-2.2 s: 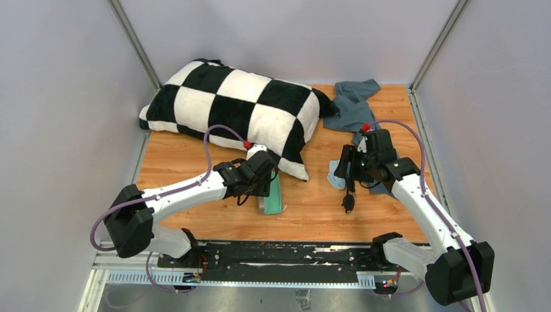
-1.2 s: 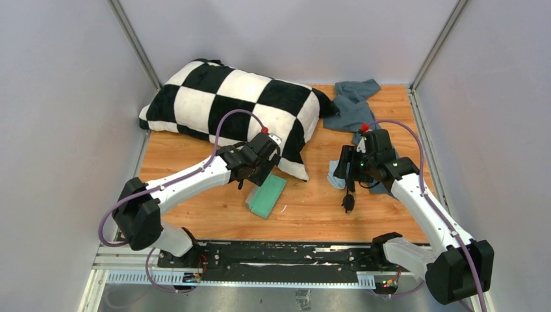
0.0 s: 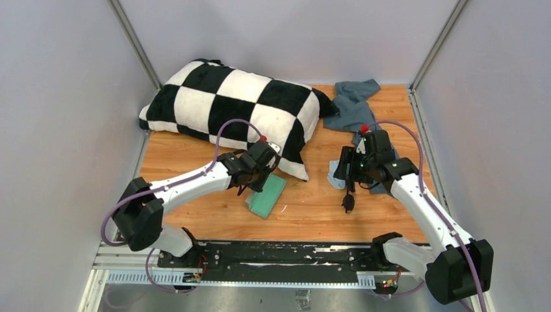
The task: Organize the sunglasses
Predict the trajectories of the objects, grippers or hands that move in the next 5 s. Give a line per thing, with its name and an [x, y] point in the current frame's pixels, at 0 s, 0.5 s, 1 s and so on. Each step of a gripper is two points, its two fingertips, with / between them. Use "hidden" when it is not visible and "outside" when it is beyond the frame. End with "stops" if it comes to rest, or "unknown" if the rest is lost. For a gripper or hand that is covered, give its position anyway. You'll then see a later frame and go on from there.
green glasses case: [266, 195] [256, 185] stops
small light blue cleaning cloth: [337, 175] [337, 175] [337, 175] [337, 175] [334, 174] [316, 181] [306, 214] stops
robot's left gripper: [256, 183]/[261, 186] [248, 173]/[251, 175] [237, 157]/[253, 169] [260, 173]/[282, 181] [273, 185]/[294, 192] [262, 184]/[285, 190] [256, 192]/[280, 196] [266, 195]/[286, 199] [287, 164]/[306, 166] [282, 134]/[300, 134] [295, 161]/[315, 168]
robot's right gripper: [334, 175]/[351, 178] [334, 175]/[351, 178] [336, 174]/[351, 175] [328, 172]/[337, 172] [329, 168]/[332, 168] [317, 170]/[317, 170] [305, 214]/[315, 209] [321, 199]/[332, 198] [330, 184]/[342, 184] [340, 190]/[352, 190] [331, 198]/[343, 197]

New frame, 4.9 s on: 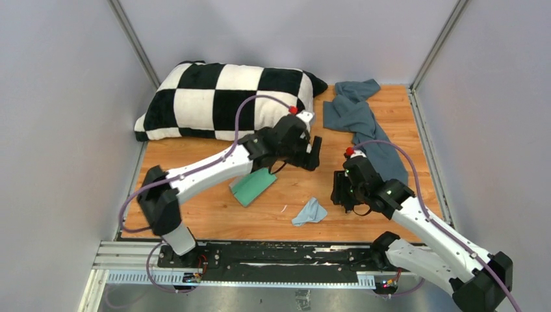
small light blue cleaning cloth: [310, 213] [310, 213] [310, 213] [310, 213] [311, 212] [311, 173] [297, 204] [297, 204] [297, 204] [300, 206] [307, 211]
robot's left gripper: [297, 155]/[318, 162] [277, 195]/[296, 203] [303, 206]/[315, 212] [308, 215]/[311, 216] [310, 201]/[310, 201] [313, 171]/[313, 171] [278, 203]/[286, 208] [278, 201]/[286, 203] [275, 204]/[282, 205] [275, 204]/[281, 205] [280, 214]/[288, 216]
robot's right gripper: [332, 197]/[344, 196] [319, 208]/[328, 207] [337, 189]/[349, 190] [340, 190]/[352, 191] [340, 189]/[352, 190] [345, 185]/[357, 186] [337, 191]/[348, 192] [317, 199]/[328, 198] [307, 192]/[314, 190] [310, 195]/[310, 195] [319, 220]/[325, 219]

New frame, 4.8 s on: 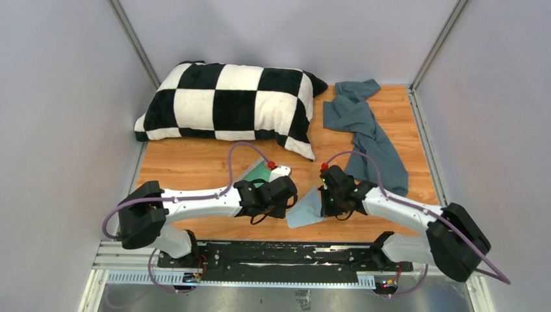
small light blue cleaning cloth: [307, 210] [308, 211] [309, 212] [309, 213] [308, 211] [308, 208] [311, 166] [310, 192] [311, 212] stops
robot's left gripper: [278, 209]/[285, 211] [284, 222]/[292, 224] [286, 224]/[292, 225] [289, 223]/[291, 224] [290, 223]/[290, 223] [289, 221]/[289, 221] [305, 154]/[305, 154] [290, 206]/[290, 206] [294, 228]/[294, 228] [284, 227]/[294, 230] [279, 197]/[289, 199]
robot's right gripper: [323, 214]/[323, 214] [323, 214]/[333, 214] [324, 214]/[335, 214] [320, 223]/[331, 223] [321, 224]/[327, 224] [322, 221]/[322, 221] [320, 157]/[320, 157] [325, 202]/[325, 202] [326, 226]/[326, 226] [329, 229]/[335, 229] [327, 200]/[332, 200]

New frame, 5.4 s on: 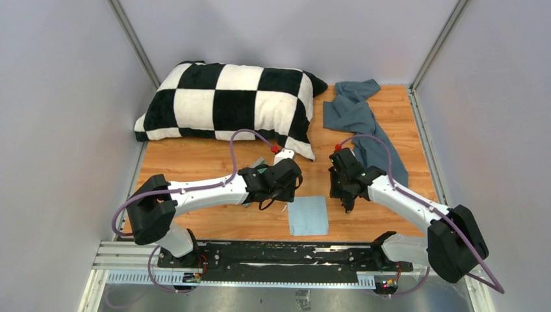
small light blue cleaning cloth: [309, 215] [309, 215] [309, 215] [309, 215] [309, 215] [309, 215] [309, 215] [309, 215] [305, 203] [305, 208] [305, 211]
robot's left gripper: [283, 192]/[294, 194] [279, 193]/[290, 195] [279, 197]/[289, 200] [287, 197]/[292, 198] [292, 197]/[292, 197] [292, 198]/[292, 198] [292, 197]/[292, 197] [291, 196]/[291, 196] [291, 183]/[291, 183] [290, 192]/[290, 192] [291, 207]/[291, 207]
robot's right gripper: [331, 194]/[334, 194] [345, 198]/[348, 198] [334, 197]/[342, 197] [331, 198]/[338, 198] [326, 199]/[332, 199] [321, 197]/[327, 197] [319, 196]/[321, 196] [320, 195]/[320, 195] [318, 185]/[318, 185] [319, 194]/[319, 194] [320, 208]/[320, 208]

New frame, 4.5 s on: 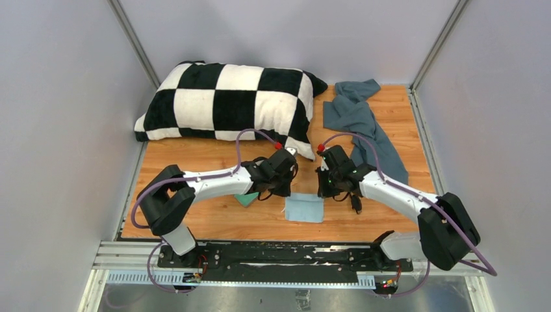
robot's left gripper: [290, 193]/[290, 193] [291, 207]/[291, 207] [291, 206]/[291, 206] [290, 210]/[290, 210] [291, 210]/[291, 210] [289, 211]/[289, 211] [290, 213]/[290, 213] [286, 209]/[292, 211] [295, 211]/[298, 212] [294, 216]/[297, 217] [293, 215]/[296, 215]
robot's right gripper: [319, 194]/[319, 194] [320, 208]/[320, 208] [319, 211]/[319, 211] [319, 214]/[319, 214] [319, 214]/[319, 214] [320, 216]/[320, 216] [320, 216]/[320, 216] [319, 217]/[324, 215] [320, 212]/[320, 212] [319, 221]/[319, 221] [318, 222]/[318, 222]

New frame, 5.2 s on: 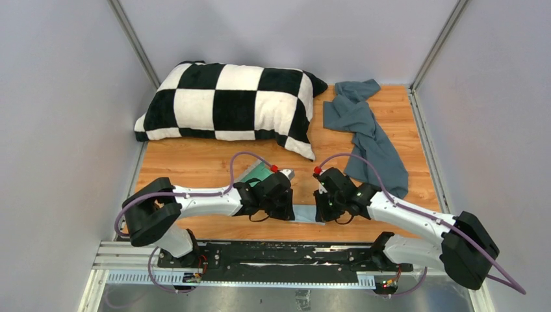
robot's left gripper: [291, 217]/[294, 218] [295, 208]/[298, 208] [285, 218]/[289, 218] [286, 215]/[289, 216] [289, 206]/[292, 206] [289, 200]/[292, 201] [282, 200]/[287, 201] [271, 197]/[280, 198] [265, 191]/[276, 192] [266, 182]/[278, 183] [273, 190]/[284, 192]
robot's right gripper: [316, 220]/[317, 219] [315, 214]/[315, 214] [307, 222]/[307, 222] [308, 218]/[308, 218] [320, 204]/[320, 204] [323, 203]/[323, 203] [325, 197]/[326, 196] [324, 204]/[333, 204] stops

